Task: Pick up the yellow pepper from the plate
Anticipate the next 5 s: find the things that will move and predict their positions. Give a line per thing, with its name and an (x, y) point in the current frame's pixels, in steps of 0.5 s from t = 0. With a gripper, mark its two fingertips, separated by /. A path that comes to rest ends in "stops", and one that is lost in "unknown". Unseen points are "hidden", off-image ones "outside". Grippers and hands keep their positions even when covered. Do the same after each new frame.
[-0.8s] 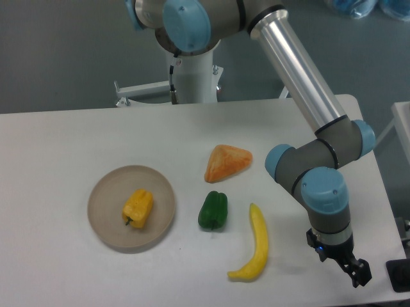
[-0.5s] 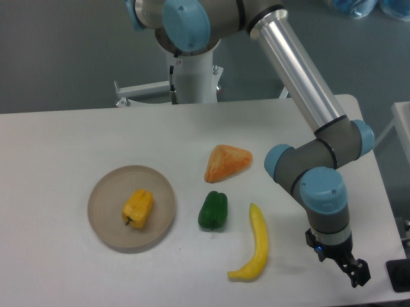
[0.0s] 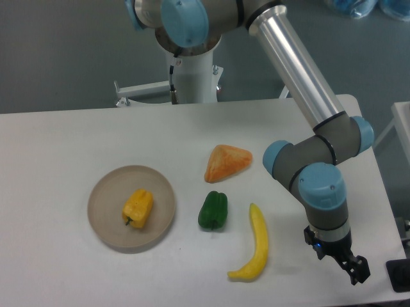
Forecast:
gripper: (356, 280)/(325, 257) (349, 266)/(315, 245) (320, 231)/(283, 216) (265, 198)/(229, 187) (194, 199)/(157, 191) (169, 202)/(135, 193) (159, 203)/(127, 192) (155, 203)/(123, 192) (154, 207)/(123, 194) (145, 206)/(133, 201) (146, 203)/(133, 197)

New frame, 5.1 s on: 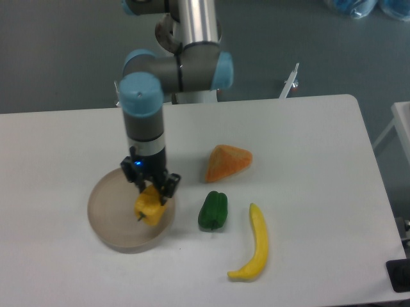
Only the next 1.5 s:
yellow bell pepper: (150, 205) (227, 192) (277, 189) (293, 192)
gripper: (154, 202)/(141, 197) (235, 191)/(221, 186) (298, 182)/(284, 177) (304, 190)/(290, 185)

